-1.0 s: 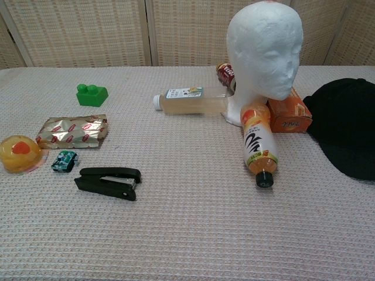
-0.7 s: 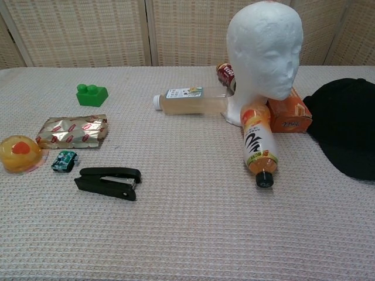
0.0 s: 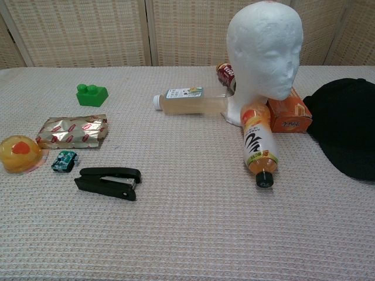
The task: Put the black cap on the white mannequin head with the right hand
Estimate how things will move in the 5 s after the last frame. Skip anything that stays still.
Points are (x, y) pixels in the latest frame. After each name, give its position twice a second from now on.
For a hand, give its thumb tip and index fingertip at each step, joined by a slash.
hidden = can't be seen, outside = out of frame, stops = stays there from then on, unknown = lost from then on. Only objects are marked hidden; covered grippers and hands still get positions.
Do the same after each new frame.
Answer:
black baseball cap: (349, 125) (349, 125) (349, 124) (345, 113) (342, 105) (346, 85) (352, 79) (339, 52) (308, 18) (284, 17) (272, 28)

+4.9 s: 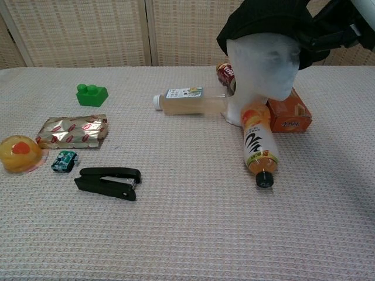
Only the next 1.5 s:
right robot hand: (302, 47)/(298, 32) (318, 85)/(330, 67) outside outside

